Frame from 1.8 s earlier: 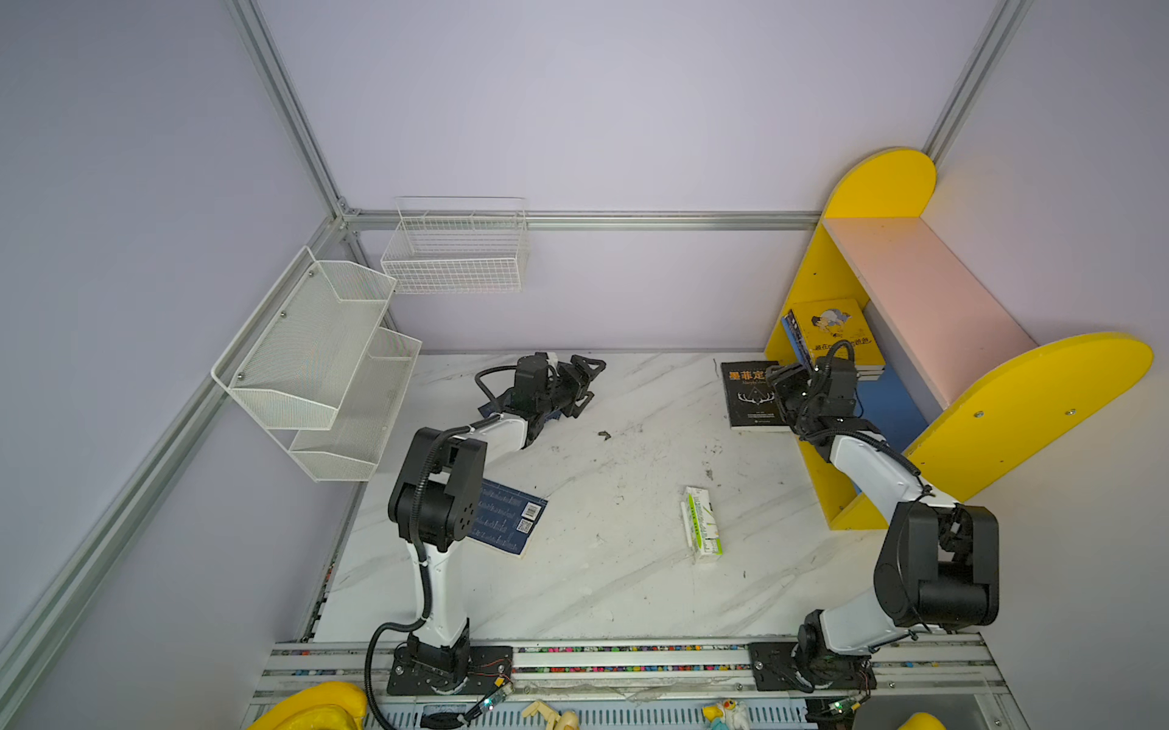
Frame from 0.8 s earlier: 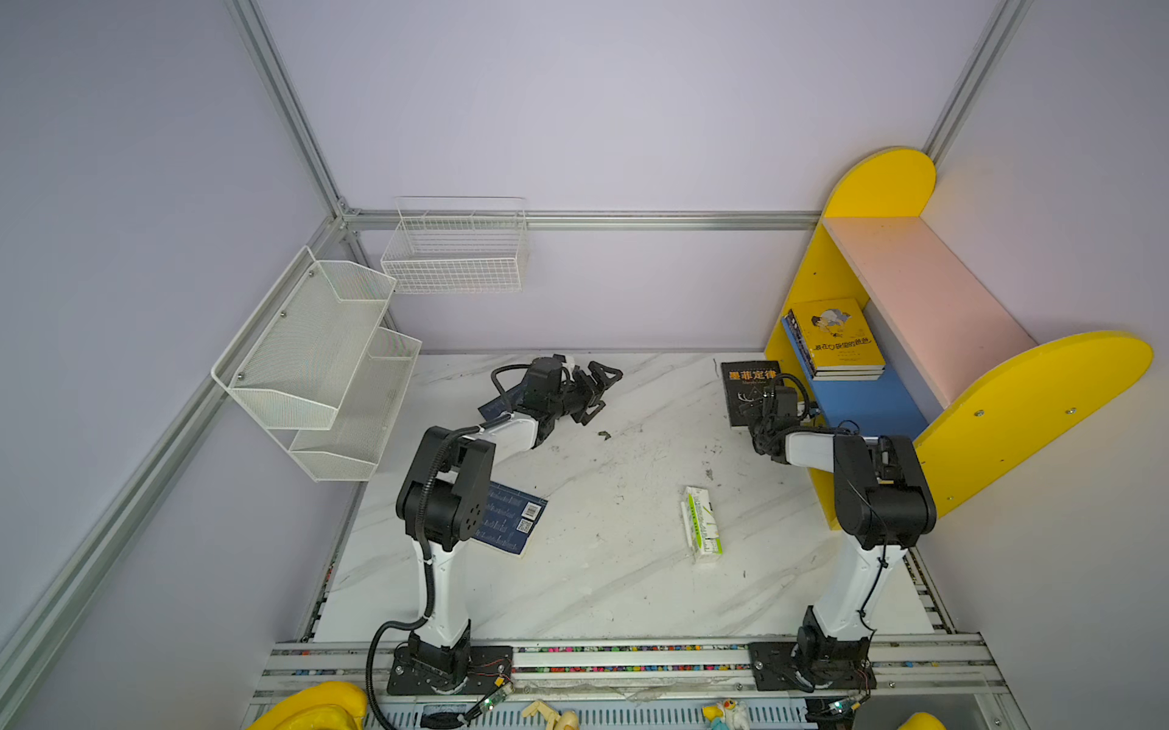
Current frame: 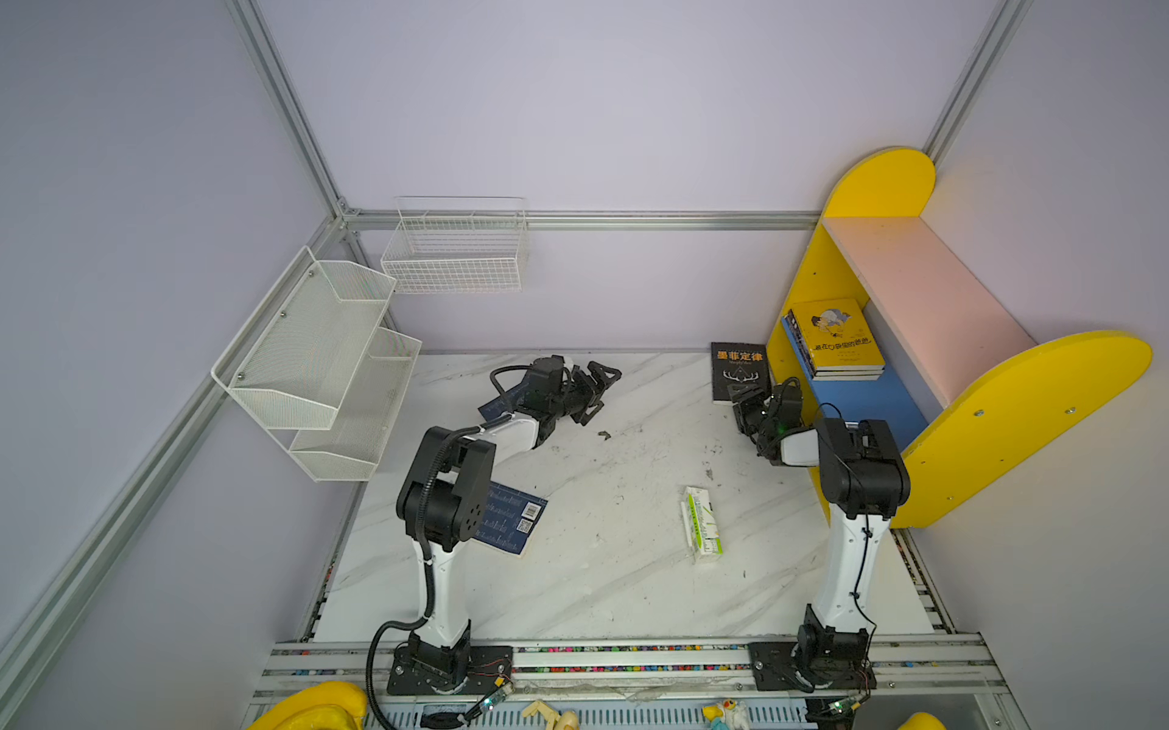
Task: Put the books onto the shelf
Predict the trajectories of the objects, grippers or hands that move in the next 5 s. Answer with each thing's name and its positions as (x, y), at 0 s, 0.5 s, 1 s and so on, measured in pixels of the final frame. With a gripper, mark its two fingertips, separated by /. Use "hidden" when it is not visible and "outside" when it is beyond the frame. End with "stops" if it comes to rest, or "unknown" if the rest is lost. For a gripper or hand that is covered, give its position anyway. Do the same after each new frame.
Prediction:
black book with orange title: (740, 372) (738, 370) (738, 370) (738, 366) (738, 365) (730, 367) (702, 376) (656, 394) (658, 391) (645, 381) (641, 354)
robot's left gripper: (604, 402)/(620, 373) (605, 399)/(621, 371) (606, 399)/(622, 370) (606, 399)/(622, 371) (606, 401)/(622, 372) (607, 403)/(622, 374) (617, 415)/(631, 386) (638, 417)/(650, 390) (643, 402)/(644, 399) (634, 389)/(635, 386) (632, 365)/(633, 363)
robot's right gripper: (730, 386)/(734, 406) (729, 386)/(732, 400) (748, 395)/(757, 419) (757, 384)/(758, 398) (752, 373)/(752, 392) (750, 382)/(750, 386) (724, 385)/(725, 389) (673, 405)/(674, 408) (676, 406)/(677, 410) (670, 389)/(674, 412) (637, 394)/(639, 419)

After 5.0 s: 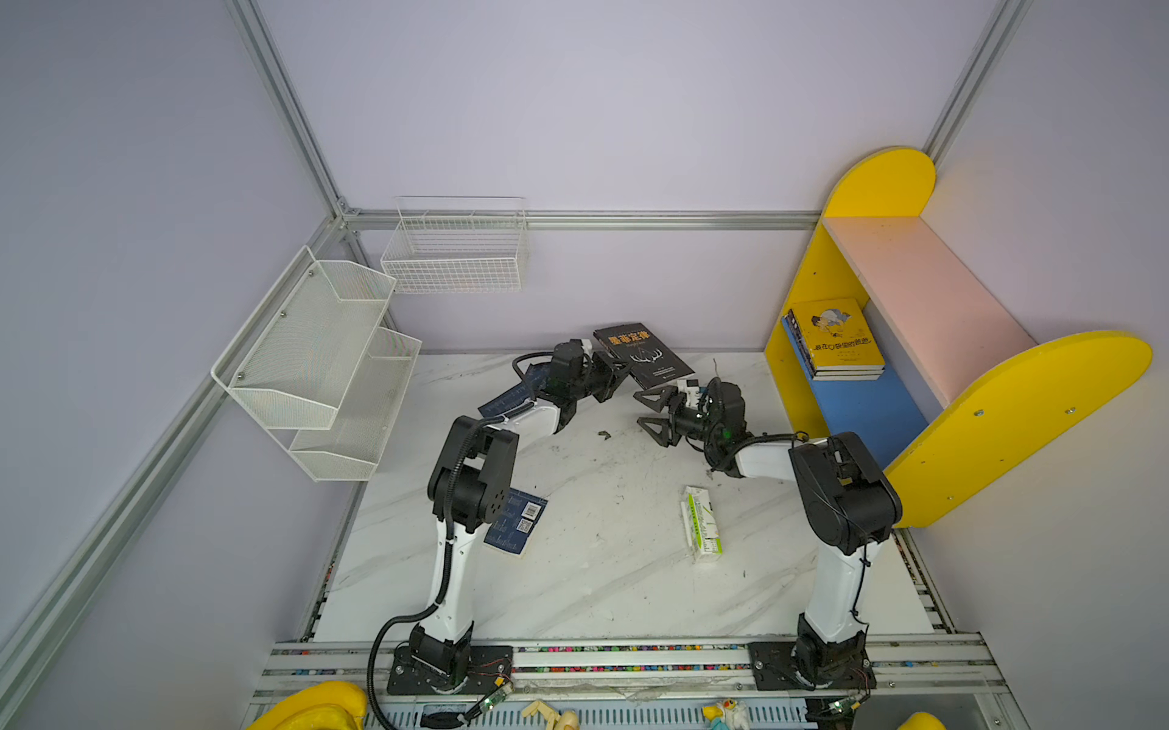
black book with orange title: (641, 354) (637, 349) (670, 334) (751, 307) (825, 321) (830, 334) (838, 331) (843, 329) (833, 330) stops
robot's left gripper: (632, 365)/(633, 363) (632, 361)/(633, 359) (630, 360)/(635, 348) (606, 336)/(610, 320) (608, 342)/(613, 326) (608, 345)/(613, 329) stops
robot's right gripper: (637, 394)/(639, 419) (641, 375)/(641, 384) (651, 366)/(652, 370) (725, 329)/(728, 332) (795, 345)/(798, 349) (793, 358)/(796, 362) (816, 342)/(817, 346) stops

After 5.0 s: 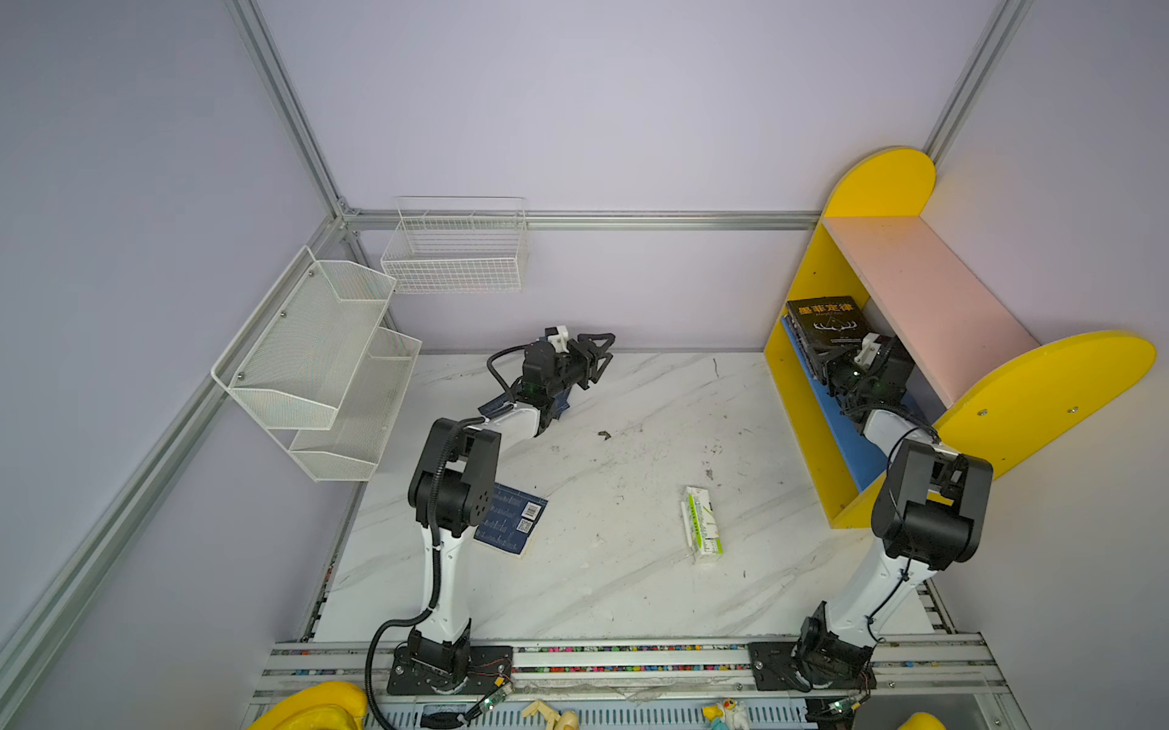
robot's right gripper: (813, 346)/(813, 351) (815, 344)/(816, 349) (822, 347)/(823, 352) (819, 348)/(820, 352) (819, 349)/(820, 354) (817, 344)/(819, 360) (821, 341)/(823, 363) (825, 345)/(825, 369) (824, 358)/(828, 385) (831, 366)/(834, 382) (832, 367)/(834, 376)

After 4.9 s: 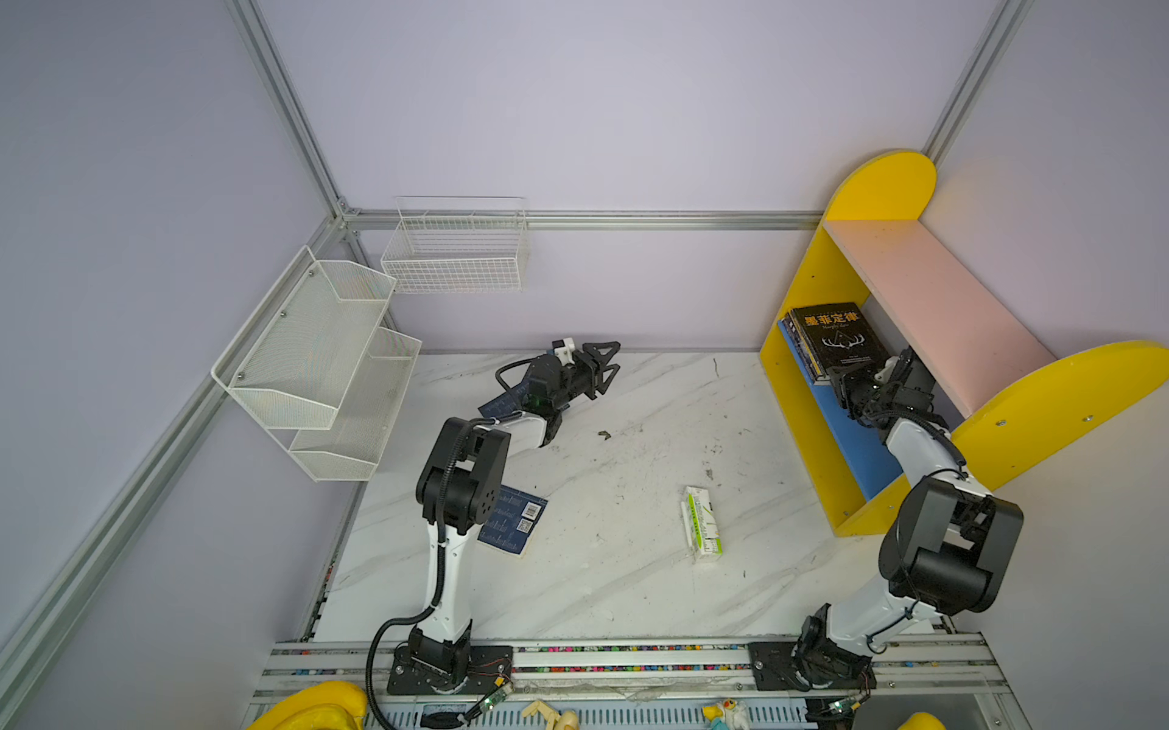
blue book with yellow label: (517, 405) (520, 407) (523, 409) (526, 411) (526, 411) (526, 411) (584, 395) (609, 389) (613, 389) (608, 391) (606, 403)
dark blue book: (548, 387) (548, 387) (548, 387) (548, 387) (548, 387) (548, 387) (578, 381) (592, 380) stops
robot's left gripper: (619, 365)/(620, 345) (618, 364)/(619, 344) (616, 370)/(619, 346) (575, 395)/(592, 369) (495, 442)/(522, 412) (483, 432)/(511, 405) (542, 401)/(574, 390) (582, 412)/(615, 405) (565, 413)/(598, 399) stops
robot's right gripper: (832, 369)/(834, 379) (830, 358)/(831, 366) (814, 342)/(817, 362) (722, 351)/(732, 366) (659, 381)/(675, 391) (636, 405)/(660, 412) (642, 395)/(665, 402) (635, 394)/(656, 403) (642, 370)/(664, 378) (624, 373)/(638, 376) (630, 408)/(642, 411)

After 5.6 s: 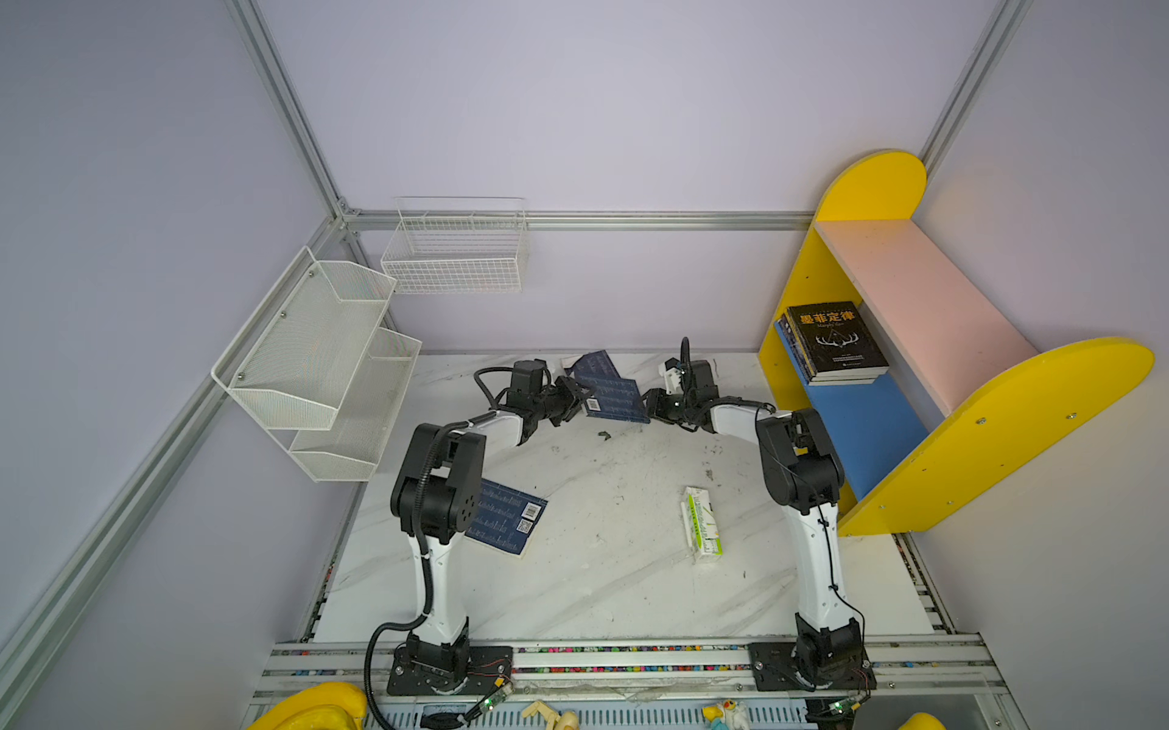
blue book with yellow label: (614, 400) (616, 400) (608, 378) (638, 393) (666, 408) (683, 422) (680, 423) (665, 411) (659, 384) (653, 358) (645, 349)
robot's left gripper: (588, 400)/(595, 389) (591, 403)/(592, 401) (596, 377)/(598, 377) (631, 406)/(633, 407) (654, 428)/(656, 430) (654, 436)/(655, 439) (649, 440)/(650, 443) (623, 408)/(659, 433) (613, 403)/(637, 383) (639, 376)/(644, 364) (639, 365)/(640, 364)
robot's right gripper: (632, 404)/(644, 408) (635, 402)/(653, 408) (668, 358)/(685, 375) (662, 367)/(672, 393) (665, 389)/(673, 420) (667, 412)/(670, 424) (667, 417)/(668, 421) (674, 399)/(675, 403) (677, 361)/(677, 363) (681, 342)/(680, 345) (681, 345)/(674, 358)

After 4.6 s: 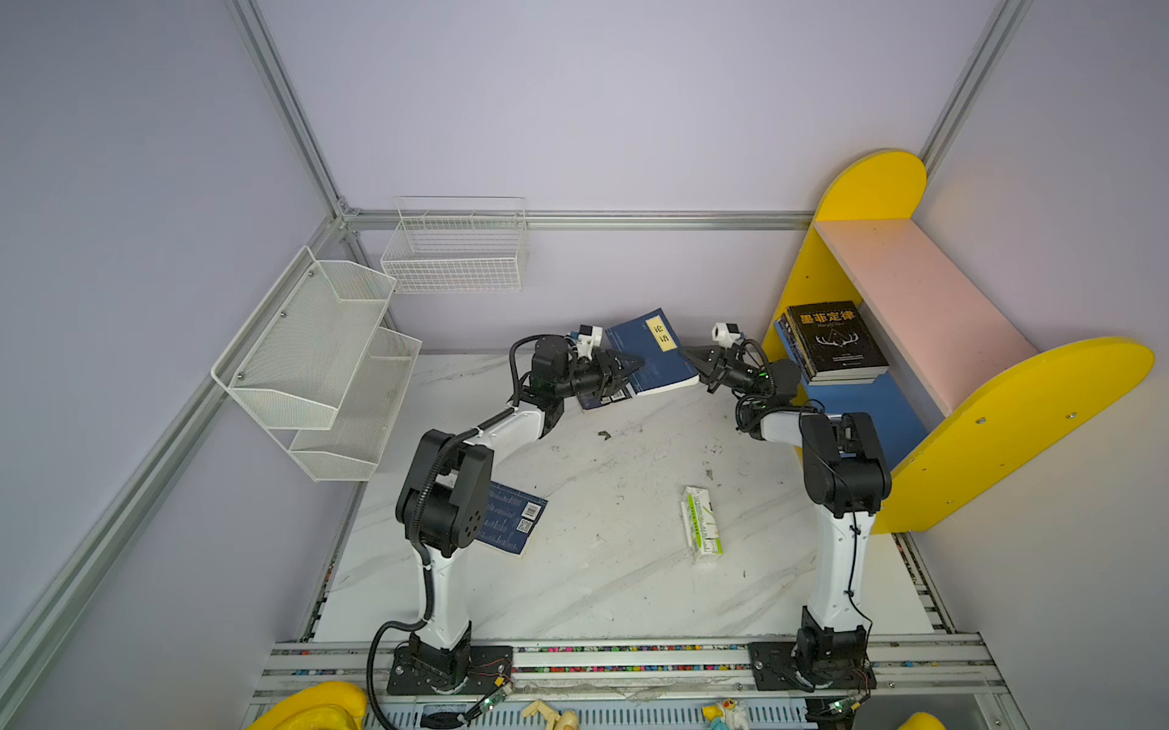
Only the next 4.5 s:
blue book with yellow label: (652, 352) (643, 348) (627, 343) (617, 335) (614, 326) (613, 326) (618, 334) (638, 336) (712, 321) (787, 305)
robot's left gripper: (641, 369)/(644, 361) (637, 363)/(638, 361) (621, 356)/(622, 354) (616, 349)/(617, 347) (615, 341)/(615, 339) (614, 343)/(614, 341) (623, 347)/(624, 345) (627, 352)/(627, 350) (628, 361)/(632, 344) (581, 358)/(585, 335)
robot's right gripper: (679, 350)/(677, 353) (683, 339)/(676, 355) (669, 347)/(670, 368) (644, 369)/(648, 390) (630, 366)/(633, 385) (632, 358)/(633, 378) (625, 353)/(625, 364) (628, 362)/(628, 365) (658, 361)/(658, 364) (776, 331)/(775, 334)

